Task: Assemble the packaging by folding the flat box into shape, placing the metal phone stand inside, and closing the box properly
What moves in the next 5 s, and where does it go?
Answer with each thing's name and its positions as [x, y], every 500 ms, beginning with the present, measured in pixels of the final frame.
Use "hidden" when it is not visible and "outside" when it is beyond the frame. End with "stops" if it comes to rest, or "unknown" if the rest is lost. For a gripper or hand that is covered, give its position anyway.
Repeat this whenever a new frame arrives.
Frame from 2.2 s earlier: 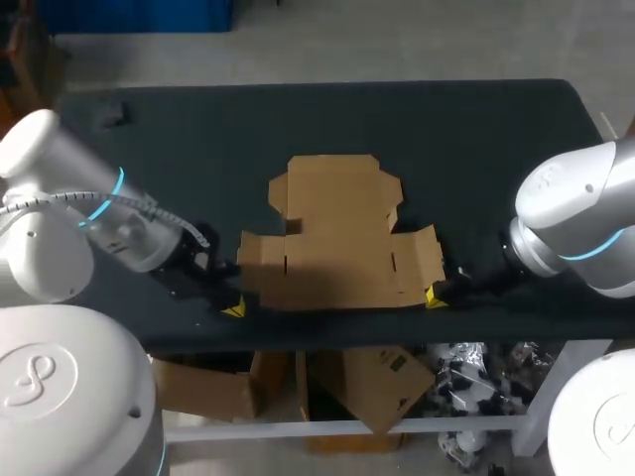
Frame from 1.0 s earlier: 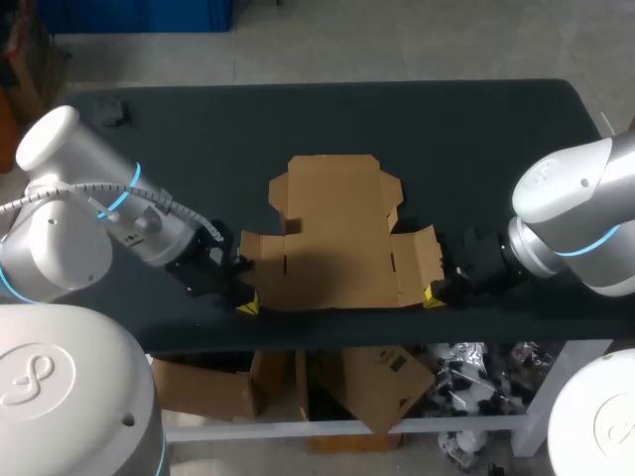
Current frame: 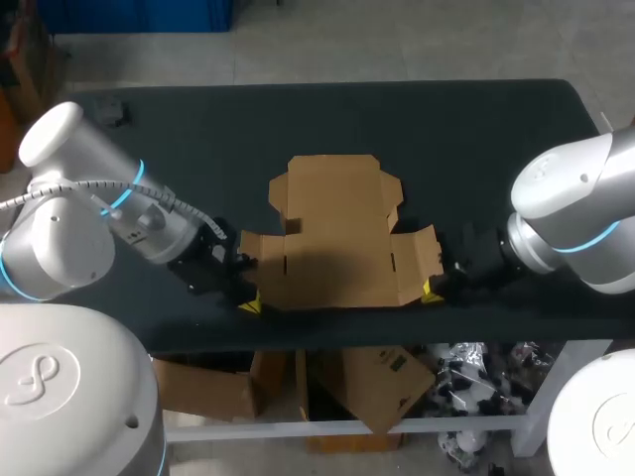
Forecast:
robot's left gripper: [252, 303] [253, 303] [259, 300] [261, 297] [273, 298] [278, 299] [282, 300] [286, 300] [290, 304] [294, 306] [294, 308]
robot's right gripper: [430, 296] [427, 292] [422, 290] [419, 289] [413, 289] [408, 289] [403, 290] [397, 293] [394, 297] stops

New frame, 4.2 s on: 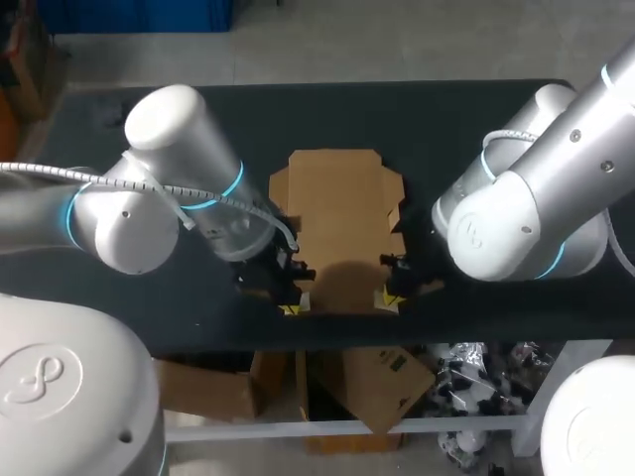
robot's left gripper: [291, 304] [294, 308] [294, 304] [284, 291] [276, 280] [265, 265] [253, 243] [249, 226] [246, 210] [241, 199] [242, 189]
robot's right gripper: [394, 299] [392, 301] [394, 295] [406, 288] [419, 276] [429, 263] [435, 242] [443, 223] [438, 207] [430, 197] [423, 194]

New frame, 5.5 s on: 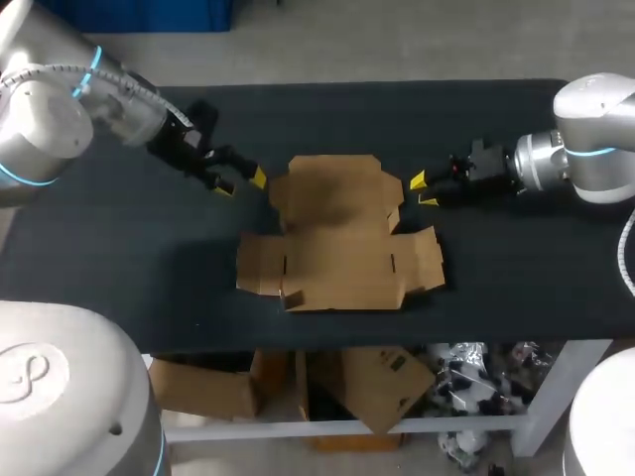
brown cardboard box blank: [339, 240] [339, 240] [339, 240] [339, 240] [339, 240] [338, 239] [337, 238] [337, 236] [340, 231] [342, 225] [342, 220]
robot's left gripper: [242, 183] [239, 181] [234, 183] [232, 184] stops
robot's right gripper: [422, 193] [418, 189] [413, 189] [408, 190] [401, 189] [395, 188] [394, 189] [394, 186] [396, 175] [398, 167] [401, 159]

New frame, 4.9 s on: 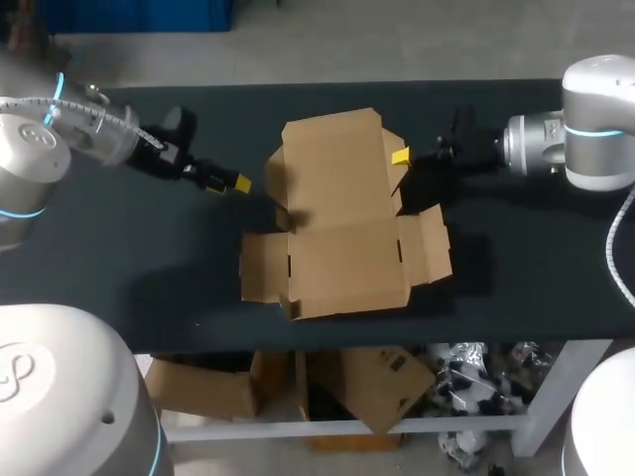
brown cardboard box blank: [342, 220] [343, 218] [343, 217] [343, 214] [339, 210] [336, 206] [333, 203] [330, 199] [326, 196] stops
robot's left gripper: [229, 184] [228, 182] [228, 183] [228, 183] [228, 182] [240, 169] [256, 153] [271, 145] [284, 145] [289, 145] [290, 145]
robot's right gripper: [401, 160] [404, 158] [405, 158] [405, 149] [400, 142] [397, 138] [398, 140] [399, 141] [396, 139] stops

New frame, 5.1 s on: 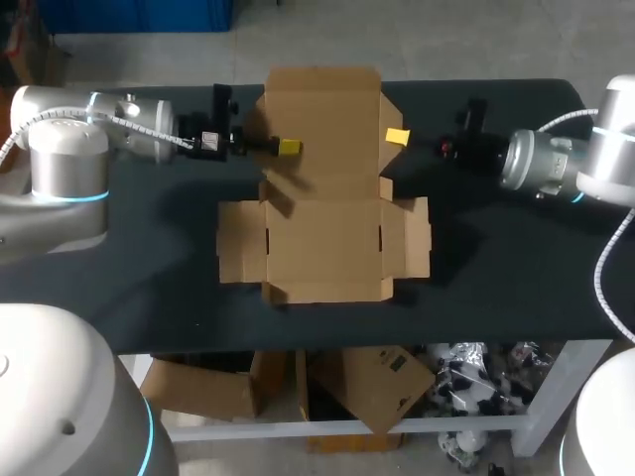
brown cardboard box blank: [324, 191] [325, 192] [330, 186] [335, 179] [341, 176] [343, 176] [343, 176] [344, 174] [347, 168] [348, 161] [349, 155]
robot's left gripper: [290, 145] [292, 146] [296, 141] [301, 135] [309, 131] [310, 130] [310, 130] [310, 130] [314, 123] [316, 115] [315, 111]
robot's right gripper: [394, 136] [395, 136] [420, 135] [456, 150] [475, 178] [471, 185] [464, 191] [456, 202] [447, 216] [437, 226] [423, 225]

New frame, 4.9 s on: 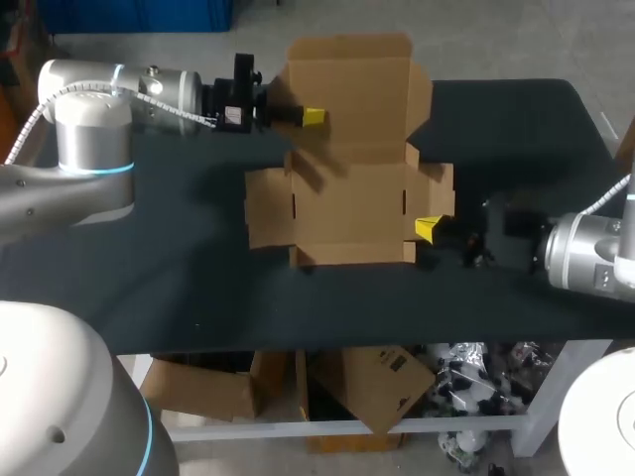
robot's right gripper: [425, 226] [414, 223] [405, 223] [398, 226] [391, 232] [389, 235] [377, 247] [363, 253] [357, 254] stops

